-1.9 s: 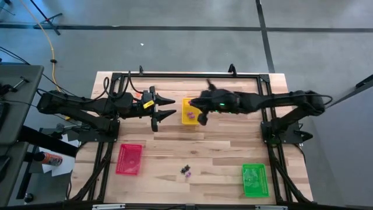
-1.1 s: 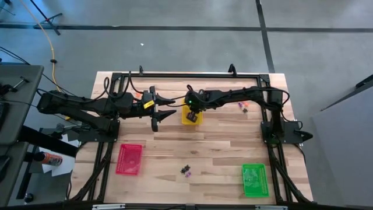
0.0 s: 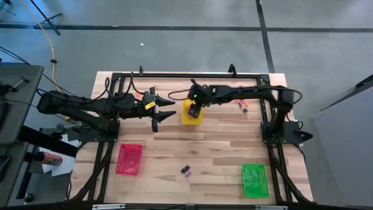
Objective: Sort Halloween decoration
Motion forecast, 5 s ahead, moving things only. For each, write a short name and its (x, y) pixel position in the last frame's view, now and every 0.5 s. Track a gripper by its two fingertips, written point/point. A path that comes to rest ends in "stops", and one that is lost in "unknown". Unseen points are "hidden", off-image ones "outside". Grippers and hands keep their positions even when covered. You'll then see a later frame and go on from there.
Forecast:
robot's left gripper: (175, 103)/(176, 112) (175, 104)/(176, 112) (175, 104)/(176, 112) (175, 106)/(176, 113) (175, 106)/(176, 113) (175, 105)/(176, 113) (135, 86)/(141, 89) (126, 101)/(131, 104) (129, 104)/(134, 107) (130, 105)/(133, 106) (138, 99)/(138, 99)
robot's right gripper: (191, 106)/(195, 100) (209, 114)/(212, 108) (206, 116)/(206, 109) (206, 114)/(206, 106) stops

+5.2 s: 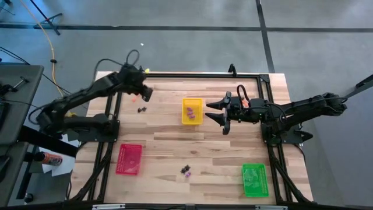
purple decoration: hidden (166, 100) (174, 113) (177, 113) (180, 110) hidden hidden hidden hidden hidden (190, 110)
robot's left gripper: (152, 90)/(152, 90) (166, 96)/(166, 96) (177, 114)/(177, 114) (177, 113)/(177, 113) (185, 108)/(185, 108) (195, 106)/(195, 106) (191, 111)/(191, 111) (192, 111)/(192, 112) (192, 109)/(193, 112) (187, 84)/(191, 89) (168, 87)/(168, 95)

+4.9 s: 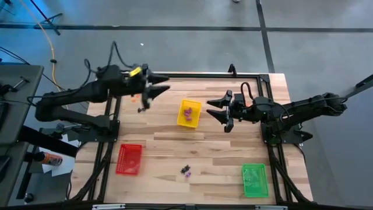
robot's left gripper: (169, 80)/(170, 88) (172, 103)/(172, 111) stops
robot's right gripper: (207, 110)/(207, 103) (207, 109)/(208, 101) (207, 109)/(208, 101) (207, 109)/(208, 101) (207, 107)/(208, 100) (210, 111)/(214, 109) (237, 104)/(243, 102) (237, 106)/(244, 104) (238, 107)/(242, 106) (241, 107)/(242, 107) (233, 98)/(233, 98)

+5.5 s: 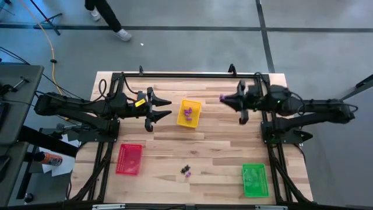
purple decoration: (222, 97) (211, 109) (210, 109) (204, 110) (188, 112) hidden hidden hidden hidden hidden (192, 115)
robot's right gripper: (220, 100)/(220, 99) (210, 111)/(210, 111) (210, 111)/(210, 111) (203, 111)/(203, 111) (190, 114)/(191, 113) (190, 112)/(190, 112) (192, 116)/(192, 115) (193, 116)/(193, 116) (192, 117)/(193, 114) (191, 113)/(193, 108) (206, 107)/(207, 101)

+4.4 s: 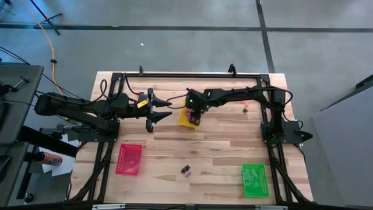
robot's left gripper: (172, 105)/(172, 113) (172, 105)/(172, 113) (172, 105)/(172, 113) (172, 105)/(172, 113) (172, 104)/(172, 111) (172, 104)/(172, 111) (175, 128)/(174, 137) (186, 152)/(185, 160) (194, 170)/(194, 178) (189, 171)/(191, 179) (189, 169)/(191, 177)
robot's right gripper: (191, 115)/(193, 111) (201, 107)/(203, 102) (215, 107)/(217, 103) (213, 99)/(213, 93) (213, 99)/(213, 93) (213, 98)/(213, 93) (212, 102)/(213, 96) (212, 98)/(214, 93) (213, 100)/(215, 96) stops

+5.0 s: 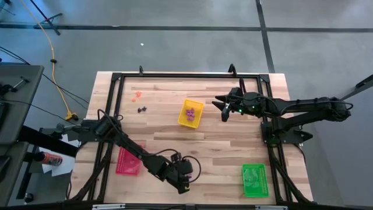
purple decoration: (188, 174) hidden hidden hidden hidden hidden hidden (183, 143) (171, 129) (165, 117) (164, 113)
robot's left gripper: (189, 169)/(191, 177) (189, 171)/(191, 178) (191, 177)/(191, 182) (190, 174)/(191, 180) (189, 173)/(190, 179) (189, 174)/(190, 179) (188, 177)/(188, 177) (187, 150)/(187, 150) (171, 129)/(171, 129) (165, 116)/(165, 116) (166, 114)/(166, 114)
robot's right gripper: (212, 102)/(215, 98) (212, 102)/(215, 97) (212, 102)/(215, 98) (213, 102)/(216, 98) (213, 102)/(216, 98) (213, 103)/(216, 98) (213, 103)/(216, 98) (211, 109)/(214, 104) (209, 108)/(210, 103) (208, 103)/(209, 98) (204, 106)/(205, 101)

